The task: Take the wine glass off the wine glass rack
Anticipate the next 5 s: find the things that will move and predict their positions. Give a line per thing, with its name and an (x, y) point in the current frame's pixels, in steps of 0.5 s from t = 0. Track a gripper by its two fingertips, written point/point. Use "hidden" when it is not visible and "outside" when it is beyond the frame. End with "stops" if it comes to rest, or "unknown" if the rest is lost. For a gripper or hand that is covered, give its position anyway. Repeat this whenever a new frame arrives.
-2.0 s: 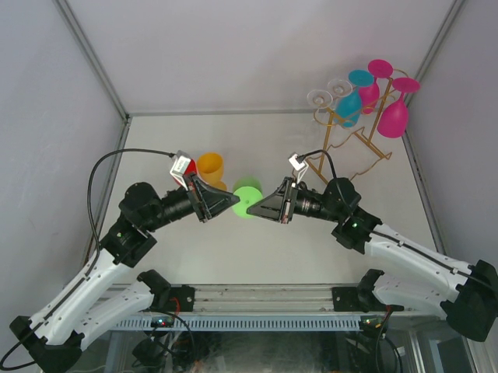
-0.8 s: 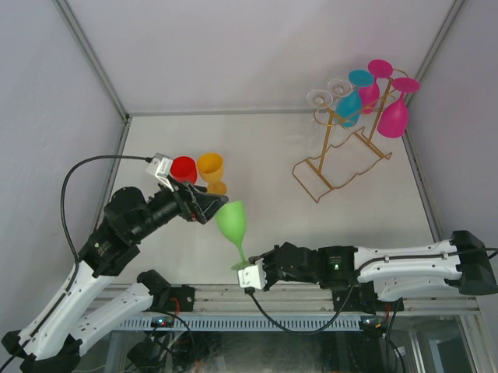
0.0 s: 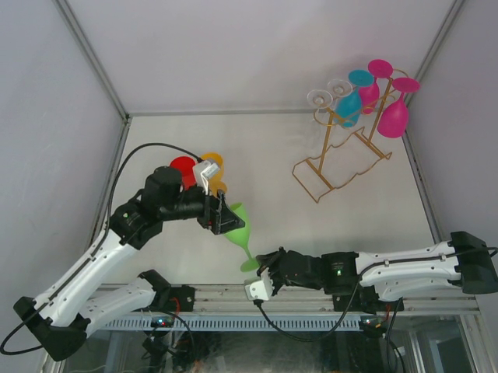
green wine glass: (239, 233) (238, 235) (237, 235) (237, 235) (237, 235) (237, 235) (231, 227) (212, 217) (195, 209) (188, 205) (186, 202)
robot's left gripper: (231, 212)/(244, 223) (235, 222)/(241, 231) (235, 226)/(237, 229) (236, 228)/(236, 228) (235, 225)/(237, 229) (236, 231)/(236, 231) (231, 226)/(231, 226) (215, 213)/(215, 213) (201, 203)/(201, 203) (199, 197)/(199, 197) (197, 195)/(197, 195)
robot's right gripper: (257, 259)/(256, 259) (258, 258)/(258, 257) (259, 257)/(259, 257) (259, 256)/(259, 255) (259, 255)/(259, 254) (261, 254)/(261, 254) (264, 259)/(260, 244) (265, 251)/(266, 232) (263, 228)/(282, 206) (276, 209)/(297, 204) (272, 213)/(293, 210)

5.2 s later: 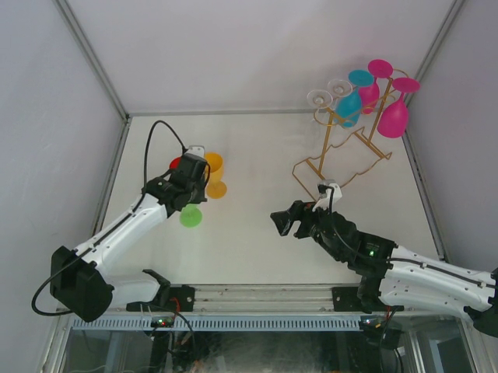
robot's left gripper: (197, 194)/(197, 194) (197, 193)/(197, 193) (197, 193)/(198, 193) (195, 194)/(197, 194) (193, 195)/(197, 195) (190, 194)/(198, 194) (177, 187)/(199, 186) (161, 183)/(189, 178) (152, 186)/(180, 181) (160, 188)/(187, 185) (161, 190)/(188, 187)
robot's right gripper: (273, 214)/(294, 211) (273, 214)/(294, 212) (273, 214)/(294, 212) (274, 213)/(295, 211) (275, 213)/(296, 211) (275, 213)/(296, 211) (282, 207)/(304, 205) (299, 177)/(327, 173) (360, 114)/(397, 121) (414, 85)/(430, 105) (417, 79)/(426, 96)

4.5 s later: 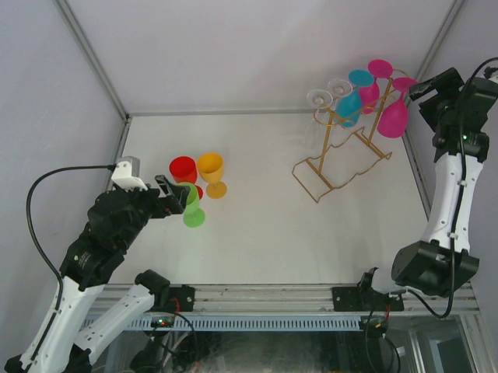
pink wine glass: (396, 111) (396, 111) (396, 111) (395, 113) (396, 113) (402, 111) (404, 109) (406, 107) (410, 107) (412, 112) (416, 113)
robot's right gripper: (411, 87)/(425, 107) (418, 79)/(426, 96) (414, 82)/(421, 97) (416, 83)/(419, 89) (417, 82)/(418, 84) (418, 80)/(418, 81) (417, 77)/(417, 77) (422, 73)/(423, 74) (425, 74)/(425, 75) (426, 80)/(426, 81) (429, 82)/(429, 83)

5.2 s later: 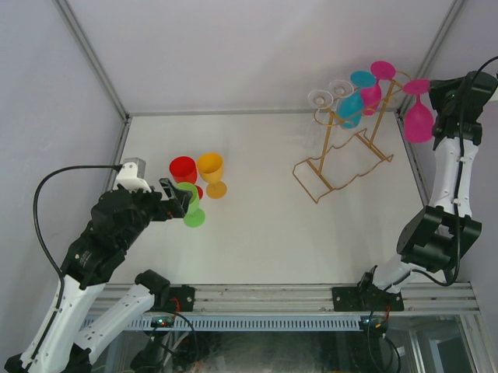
pink wine glass: (418, 114) (415, 130) (396, 155) (343, 182) (289, 202) (273, 204) (257, 205) (250, 202) (247, 198) stops
robot's left gripper: (163, 193)/(190, 192) (162, 193)/(189, 192) (162, 193)/(189, 192) (176, 193)/(200, 193) (208, 196)/(225, 201) (233, 203)/(242, 208) (243, 206)/(244, 206) (243, 207)/(243, 207) (239, 203)/(239, 203) stops
robot's right gripper: (434, 83)/(434, 83) (435, 94)/(435, 95) (406, 136)/(406, 136) (352, 155)/(352, 155) (275, 189)/(275, 189) (259, 187)/(259, 187) (249, 193)/(249, 193) (249, 200)/(255, 195) (254, 218)/(260, 213) (247, 211)/(248, 210) (247, 213)/(248, 213)

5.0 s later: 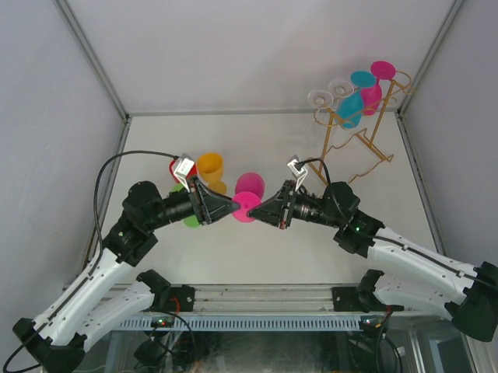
pink wine glass: (248, 197) (246, 194) (242, 208) (238, 222) (236, 232) (237, 234) (235, 236) (234, 235) (233, 235) (228, 230) (220, 216)
robot's left gripper: (236, 201)/(239, 204) (207, 190)/(224, 198) (198, 190)/(219, 195) (220, 201)/(237, 210) (226, 215)/(239, 229) (232, 229)/(235, 236) (233, 234)/(233, 234) (231, 232)/(232, 233) (229, 231)/(231, 238) (228, 235)/(228, 235) (221, 212)/(221, 212)
robot's right gripper: (247, 213)/(248, 213) (245, 231)/(246, 230) (253, 258)/(253, 257) (249, 256)/(249, 255) (253, 256)/(253, 255) (255, 253)/(254, 253) (255, 254)/(255, 253) (256, 253)/(255, 253) (255, 252)/(254, 251) (257, 251)/(255, 245) (259, 246)/(265, 228)

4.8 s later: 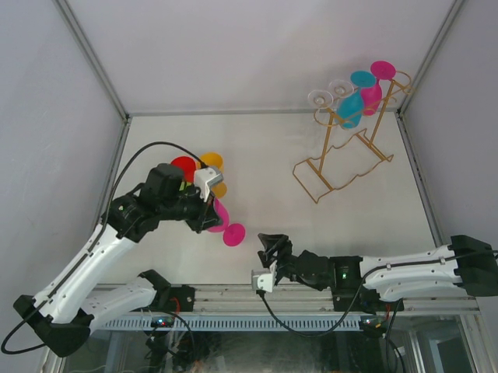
pink wine glass: (221, 220) (217, 209) (214, 202) stops
robot's left gripper: (222, 222)/(222, 222) (223, 206)/(223, 206) (225, 197)/(225, 197) (225, 199)/(227, 199) (224, 195)/(231, 197) (211, 178)/(228, 181) (193, 180)/(218, 183) (171, 186)/(198, 186) (164, 190)/(191, 189) stops
robot's right gripper: (258, 251)/(258, 236) (269, 228)/(287, 212) (286, 212)/(303, 209) (286, 214)/(303, 212) (285, 212)/(304, 209) (300, 177)/(319, 175) (331, 106)/(351, 111) (335, 95)/(353, 102) (332, 88)/(342, 94) (330, 96)/(338, 102) (330, 94)/(336, 99)

